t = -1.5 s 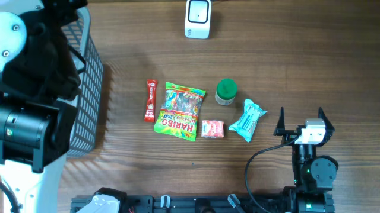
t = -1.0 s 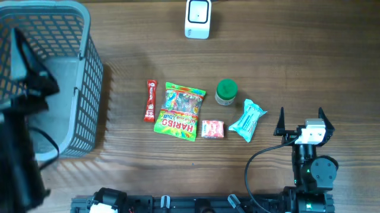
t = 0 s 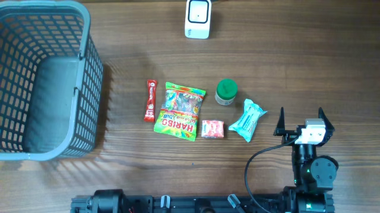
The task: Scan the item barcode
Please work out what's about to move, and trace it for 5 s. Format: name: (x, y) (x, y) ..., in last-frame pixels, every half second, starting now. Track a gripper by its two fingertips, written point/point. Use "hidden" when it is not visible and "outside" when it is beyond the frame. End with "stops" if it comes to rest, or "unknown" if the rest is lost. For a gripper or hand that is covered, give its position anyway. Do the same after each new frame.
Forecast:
robot's left gripper: outside outside (21, 157)/(84, 159) (101, 113)/(135, 117) (94, 118)/(127, 117) (96, 117)/(128, 116) (98, 115)/(130, 115) (95, 112)/(129, 113) stops
robot's right gripper: (283, 108)/(318, 108) (283, 108)/(318, 108) (283, 108)/(318, 108) (283, 108)/(318, 108) (283, 108)/(318, 108) (283, 108)/(318, 108) (283, 108)/(318, 108) (283, 108)/(318, 108) (283, 108)/(318, 108) (273, 75)/(302, 69) (239, 66)/(258, 76)

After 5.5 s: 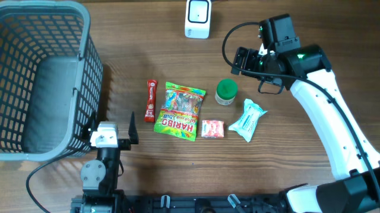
green-lidded jar: (226, 92) (226, 92) (226, 92) (224, 93) (215, 100) (197, 92) (210, 103) hidden hidden hidden hidden
robot's right gripper: (234, 64)/(264, 72) (215, 83)/(243, 85) (209, 97)/(235, 96) (216, 100)/(234, 99) (201, 105)/(219, 109) (183, 80)/(199, 81) (222, 97)/(247, 92) (183, 37)/(204, 35) (190, 7)/(208, 6) (195, 11)/(214, 10) (371, 54)/outside

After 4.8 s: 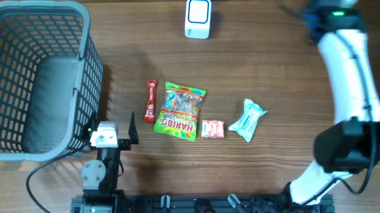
teal wipes packet: (248, 120) (248, 120) (248, 120) (248, 120) (249, 121) (217, 100) (176, 78) (186, 45) (216, 11) (216, 22) hidden
robot's right gripper: (318, 7)/(337, 20) (374, 80)/outside (317, 54)/(341, 77) (244, 110)/(266, 117) (236, 114)/(254, 120) (230, 105)/(231, 105) (168, 73)/(167, 72) (206, 65)/(207, 65) (208, 7)/(209, 7) (218, 23)/(218, 22) (328, 43)/(329, 43)

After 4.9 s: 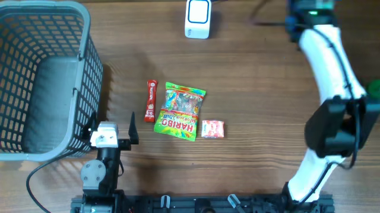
small pink tissue pack: (213, 129) (213, 129) (213, 129) (213, 129) (218, 125) (221, 93) (217, 52) hidden hidden (327, 67) (328, 70)
robot's right gripper: (318, 22)/(319, 22) (313, 45)/(341, 56) (198, 111)/(228, 109) (198, 129)/(225, 125) (204, 127)/(221, 126) (219, 108)/(234, 115) (203, 3)/(218, 4) (192, 3)/(206, 2) (300, 16)/(315, 18) (315, 26)/(339, 43) (175, 108)/(202, 108)

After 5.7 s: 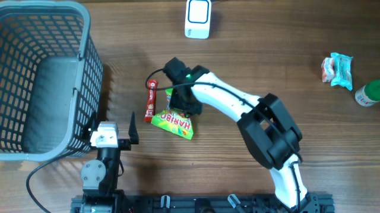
green Haribo candy bag: (176, 114) (195, 109) (212, 111) (220, 114) (220, 116) (195, 100) (168, 80) (143, 71) (145, 65) (161, 39) (166, 17)
robot's right gripper: (181, 113)/(182, 113) (200, 112)/(201, 113) (199, 97)/(200, 98) (207, 88)/(235, 96) (217, 111)/(231, 114) (196, 113)/(196, 114) (170, 78)/(170, 78) (138, 73)/(138, 72) (148, 83)/(148, 83) (186, 57)/(186, 57) (171, 9)/(172, 10)

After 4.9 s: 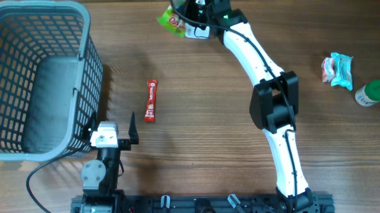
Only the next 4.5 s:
teal wipes packet: (341, 71) (341, 71) (341, 71) hidden (369, 72) stops
small pink tissue pack: (328, 70) (328, 70) (328, 70) (341, 73) (361, 78) stops
green Haribo candy bag: (173, 19) (173, 15) (224, 19) (311, 42) (341, 59) stops
red Nescafe stick sachet: (151, 101) (151, 101) (151, 101) (151, 101) (151, 101) (151, 101) (152, 102) (190, 97) (203, 92) (208, 88)
robot's right gripper: (176, 11)/(176, 11) (188, 2)/(188, 2) outside/(221, 0) (309, 47)/(310, 47) (328, 23)/(351, 40) (148, 88)/(174, 82) (141, 99)/(159, 95) (184, 104)/(185, 104) (191, 100)/(192, 101) (171, 73)/(171, 73)

